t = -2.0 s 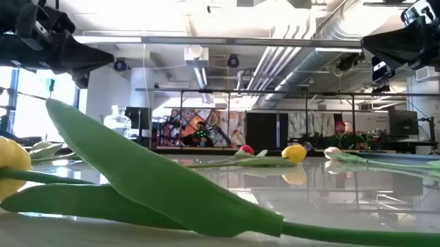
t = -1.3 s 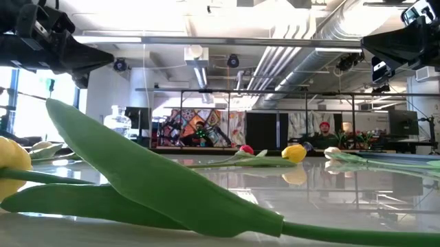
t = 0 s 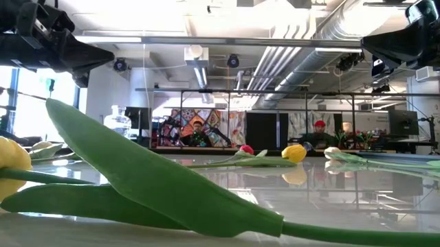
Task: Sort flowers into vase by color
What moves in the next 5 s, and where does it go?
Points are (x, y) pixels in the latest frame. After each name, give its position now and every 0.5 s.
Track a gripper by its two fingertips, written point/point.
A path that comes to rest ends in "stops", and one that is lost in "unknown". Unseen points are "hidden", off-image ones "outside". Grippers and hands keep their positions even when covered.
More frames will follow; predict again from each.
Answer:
robot's left gripper: (113, 58)/(113, 58) (116, 56)/(116, 56) (119, 59)/(119, 58) (121, 63)/(121, 62) (123, 71)/(123, 69) (124, 83)/(125, 81) (126, 78)/(126, 77) (125, 68)/(125, 67) (122, 86)/(121, 85) (133, 53)/(134, 47) (149, 44)/(150, 36)
robot's right gripper: (362, 44)/(362, 44) (358, 35)/(358, 35) (344, 71)/(344, 71) (343, 72)/(343, 72) (337, 60)/(337, 69) (324, 68)/(324, 78) (300, 89)/(305, 97) (276, 97)/(284, 102) (256, 110)/(264, 116) (287, 123)/(296, 126) (296, 111)/(304, 115)

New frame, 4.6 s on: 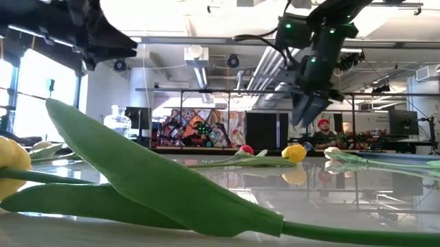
robot's left gripper: (138, 55)/(138, 48) (150, 38)/(151, 31) (153, 31)/(153, 23) (145, 53)/(144, 46) (134, 55)/(131, 48) (133, 42)/(132, 36) (129, 26)/(127, 19) (131, 41)/(130, 37) (158, 48)/(159, 44) (141, 35)/(144, 27) (151, 13)/(154, 4)
robot's right gripper: (294, 125)/(302, 127) (295, 107)/(302, 111) (299, 113)/(307, 116) (338, 113)/(348, 116) (387, 108)/(401, 113) (432, 105)/outside outside outside outside outside outside

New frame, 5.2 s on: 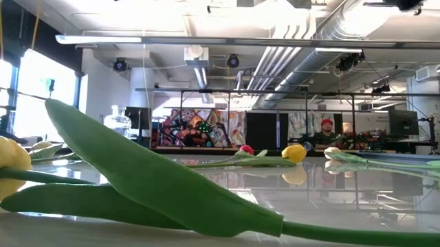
robot's left gripper: outside (125, 2)/outside (129, 22)/(133, 13) outside outside outside outside outside outside outside outside
robot's right gripper: outside (437, 27)/outside outside outside outside outside (438, 138)/outside outside outside (439, 175)/outside (438, 172)/(439, 172)

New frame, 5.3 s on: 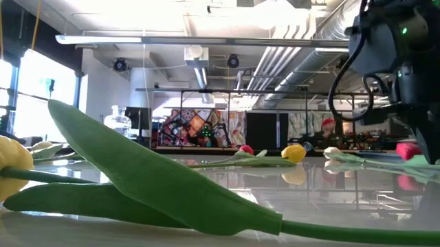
red tulip with green stem: (418, 155) (401, 123) (368, 102) (335, 82) (307, 53) (294, 29) hidden hidden hidden hidden hidden
robot's right gripper: (436, 163)/(437, 163) (411, 125)/(411, 125) (361, 91)/(361, 91) (322, 69)/(322, 69) (303, 63)/(303, 63) (270, 2)/(270, 2) outside outside outside outside outside

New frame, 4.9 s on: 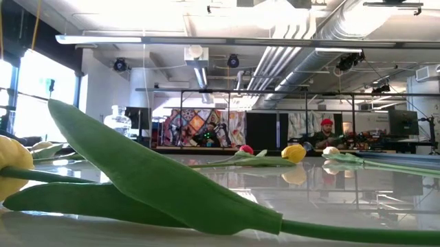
red tulip with green stem: hidden hidden hidden hidden hidden (117, 2) (120, 3) (155, 11) (160, 15) (130, 21) (126, 37)
robot's left gripper: outside outside outside outside outside outside outside outside outside (138, 1)/(138, 1) (132, 43)/(132, 43)

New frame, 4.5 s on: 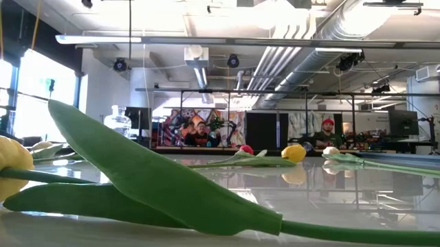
red tulip with green stem: (130, 21) (126, 37) (123, 53) (120, 69) (120, 73) (120, 77) (120, 81) stops
robot's left gripper: (138, 1)/(138, 1) (132, 43)/(132, 43) (127, 61)/(127, 61) (122, 80)/(123, 80) (121, 93)/(124, 92) (120, 94)/(128, 92) (114, 70)/(122, 66) (136, 30)/(139, 19) (175, 19)/(178, 8) outside outside

